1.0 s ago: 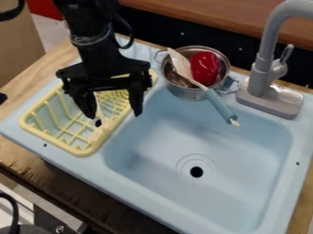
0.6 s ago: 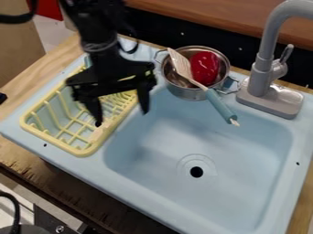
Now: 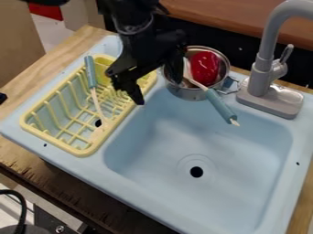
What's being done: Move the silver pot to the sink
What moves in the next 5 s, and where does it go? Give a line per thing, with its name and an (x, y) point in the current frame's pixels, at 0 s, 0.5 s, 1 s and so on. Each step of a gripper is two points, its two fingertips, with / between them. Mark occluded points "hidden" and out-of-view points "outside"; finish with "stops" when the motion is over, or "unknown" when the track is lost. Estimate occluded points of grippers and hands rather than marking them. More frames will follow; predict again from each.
silver pot: (195, 73) (195, 73) (195, 73) (195, 73) (195, 73) (193, 74) (193, 75) (185, 82) (189, 103) (193, 123) (194, 130)
red toy food: (204, 67) (204, 67) (204, 67) (205, 67) (206, 67) (202, 68) (200, 67) (192, 75) (198, 96) (203, 117) (204, 124)
white spatula with teal handle: (203, 87) (203, 87) (203, 87) (203, 87) (204, 86) (204, 87) (205, 82) (188, 92) (186, 119) (184, 146) (194, 153)
black robot gripper: (141, 104)/(178, 83) (146, 103)/(176, 80) (147, 105)/(175, 81) (152, 106)/(177, 83) (160, 106)/(181, 85) (168, 101)/(176, 89) (170, 96)/(177, 85) (156, 104)/(163, 92) (156, 123)/(164, 114) (156, 142)/(166, 135) (161, 152)/(171, 144)

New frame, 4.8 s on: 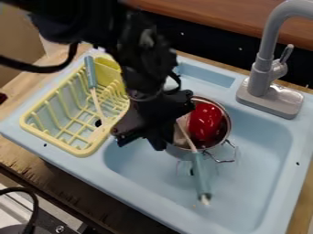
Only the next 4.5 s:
silver pot: (195, 129) (193, 131) (191, 135) (188, 141) (189, 143) stops
red toy food: (205, 123) (202, 125) (201, 129) (201, 134) (202, 137) (202, 140) stops
white spatula with teal handle: (191, 152) (199, 155) (205, 158) (209, 163) (210, 164) stops
black robot gripper: (160, 150)/(170, 142) (164, 156)/(172, 147) (166, 163)/(173, 153) (166, 170)/(174, 157) (164, 171)/(176, 153) (161, 170)/(178, 148) (158, 165)/(180, 137) (162, 158)/(192, 133) (170, 150)/(210, 135) (177, 145)/(224, 136)

